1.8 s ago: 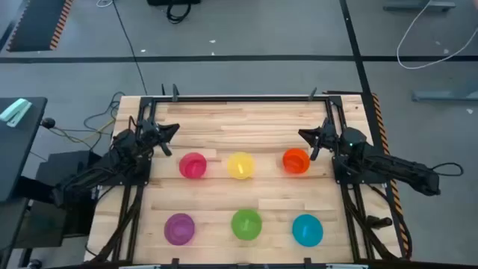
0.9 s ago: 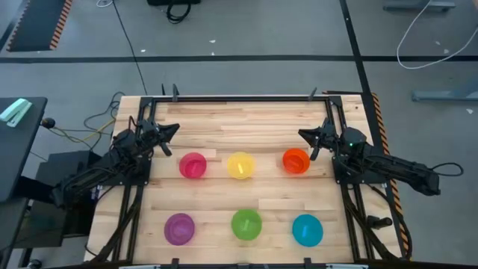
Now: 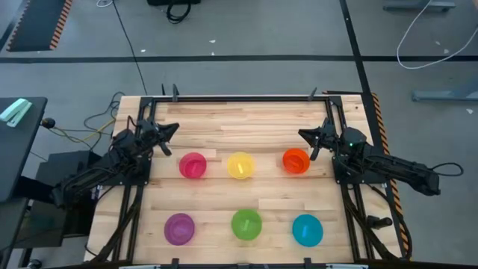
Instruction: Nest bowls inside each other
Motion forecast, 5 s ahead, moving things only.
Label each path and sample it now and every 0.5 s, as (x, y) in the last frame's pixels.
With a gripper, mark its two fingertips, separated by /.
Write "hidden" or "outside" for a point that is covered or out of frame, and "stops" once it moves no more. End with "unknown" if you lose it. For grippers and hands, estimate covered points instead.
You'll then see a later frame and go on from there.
robot's left gripper: (179, 124)/(179, 125) (178, 123)/(179, 124) (178, 124)/(179, 124) (177, 126)/(178, 127) (181, 126)/(182, 127) (186, 139)/(186, 139) (185, 150)/(186, 151) (183, 159)/(184, 160) (187, 157)/(188, 158) (184, 151)/(185, 152) (182, 150)/(184, 151)
robot's right gripper: (298, 132)/(299, 130) (298, 132)/(299, 130) (298, 131)/(299, 129) (303, 131)/(303, 130) (296, 135)/(297, 133) (296, 138)/(297, 137) (296, 144)/(297, 142) (295, 148)/(296, 146) stops

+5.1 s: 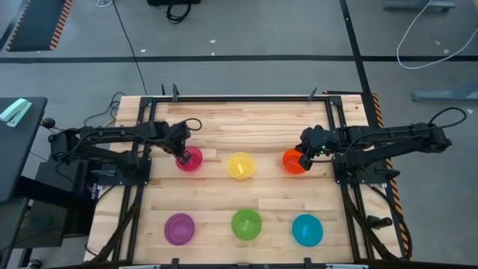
robot's left gripper: (182, 150)/(184, 151) (180, 146)/(183, 148) (180, 142)/(183, 145) (177, 148)/(179, 150) (177, 149)/(179, 151) (181, 146)/(183, 148) (196, 132)/(198, 134) (201, 137)/(202, 139) (177, 138)/(177, 138) (174, 134)/(175, 135) (175, 129)/(175, 129)
robot's right gripper: (295, 149)/(296, 147) (295, 149)/(296, 147) (295, 149)/(296, 147) (295, 149)/(296, 147) (295, 149)/(296, 147) (295, 149)/(296, 147) (301, 148)/(302, 147) (308, 148)/(310, 147) (305, 149)/(307, 148) (304, 154)/(306, 153) (306, 157)/(309, 156)

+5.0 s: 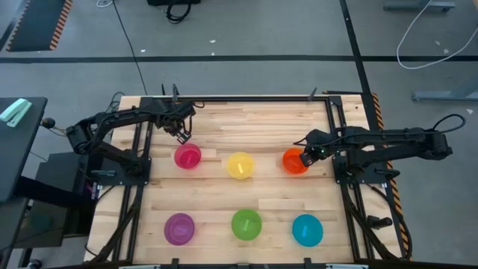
orange bowl: (296, 161) (293, 160) (290, 160) (287, 159) (271, 150) (255, 151) (244, 154) (244, 161) (248, 165) (251, 165) (252, 166)
robot's left gripper: (175, 129)/(175, 129) (176, 127)/(177, 127) (179, 125)/(179, 125) (181, 123)/(182, 123) (182, 120)/(182, 120) (178, 115)/(179, 115) (173, 116)/(174, 117) (172, 121)/(172, 121) stops
robot's right gripper: (306, 157)/(309, 156) (308, 160)/(310, 159) (301, 159)/(301, 158) (294, 152)/(294, 152) (277, 140)/(277, 140) (261, 141)/(261, 141) (249, 146)/(249, 146) (249, 154)/(249, 154) (253, 155)/(253, 155) (255, 157)/(255, 157) (256, 158)/(257, 155)

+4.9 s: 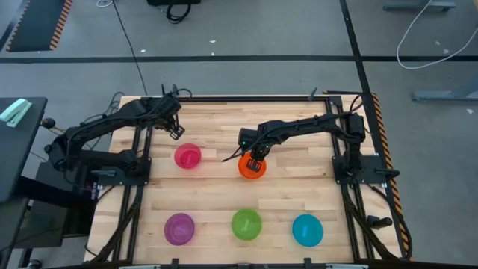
robot's right gripper: (255, 158)/(256, 156) (256, 156)/(258, 153) (262, 157)/(263, 153) (284, 183)/(286, 179) (304, 205)/(306, 202) (309, 216)/(312, 213) (313, 216)/(316, 213) (311, 221)/(314, 218) stops

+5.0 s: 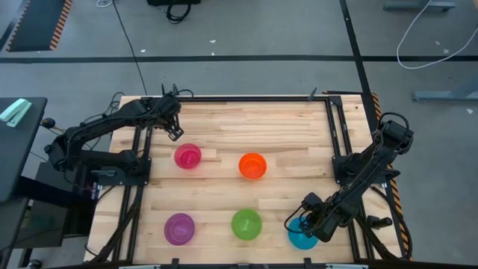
blue bowl: (302, 233) (301, 226) (294, 215) (285, 196) (275, 175) (264, 158) (252, 154) (252, 160) (253, 163) stops
robot's right gripper: (309, 222)/(312, 219) (309, 218)/(309, 217) (304, 205)/(304, 205) (292, 183)/(292, 183) (286, 164)/(286, 164) (272, 145)/(272, 145) (259, 143)/(259, 143) (258, 148)/(258, 148) (259, 152)/(259, 152) stops

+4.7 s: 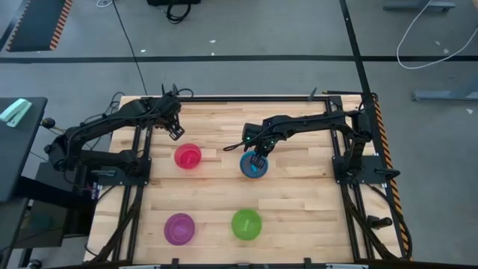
pink bowl: (187, 156) (187, 156) (187, 156) (187, 156) (187, 156) (187, 156) (187, 156) (187, 156) (186, 151) (189, 148) (204, 146)
robot's left gripper: (173, 120)/(174, 120) (173, 120)/(174, 120) (173, 120)/(174, 121) (173, 120)/(174, 121) (180, 137)/(181, 138) (184, 157)/(185, 160) (183, 161)/(185, 164) (183, 166)/(184, 170) (186, 161)/(187, 163) (191, 159)/(191, 159) (207, 157)/(207, 158)
robot's right gripper: (259, 153)/(259, 153) (258, 154)/(258, 154) (256, 156)/(256, 156) (256, 157)/(257, 155) (258, 149)/(260, 147) (260, 147)/(261, 144) (259, 149)/(260, 146) (259, 149)/(260, 146) (259, 149)/(260, 146) (259, 150)/(260, 148) (273, 160)/(275, 157)

